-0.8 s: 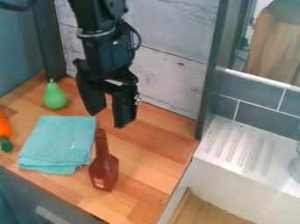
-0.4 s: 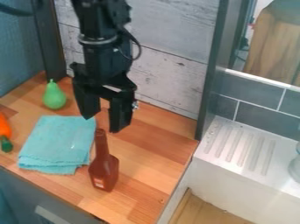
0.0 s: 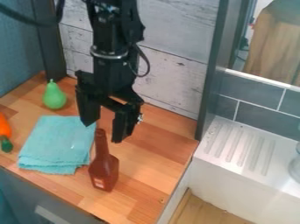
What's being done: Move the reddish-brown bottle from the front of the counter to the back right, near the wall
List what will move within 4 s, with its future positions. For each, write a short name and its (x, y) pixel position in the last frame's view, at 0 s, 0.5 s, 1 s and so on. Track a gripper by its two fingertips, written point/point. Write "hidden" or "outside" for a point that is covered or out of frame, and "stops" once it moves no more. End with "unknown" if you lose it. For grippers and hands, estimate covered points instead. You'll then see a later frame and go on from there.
reddish-brown bottle: (103, 166) (104, 166) (106, 168) (111, 150) (145, 115) (149, 111) (151, 108) stops
black robot gripper: (90, 125)/(117, 142) (87, 144)/(111, 161) (94, 152)/(108, 162) (97, 135)/(109, 143) (130, 101)/(141, 107) (137, 99)/(146, 104) (142, 96)/(151, 101) (137, 92)/(154, 98) (108, 89)/(135, 98)

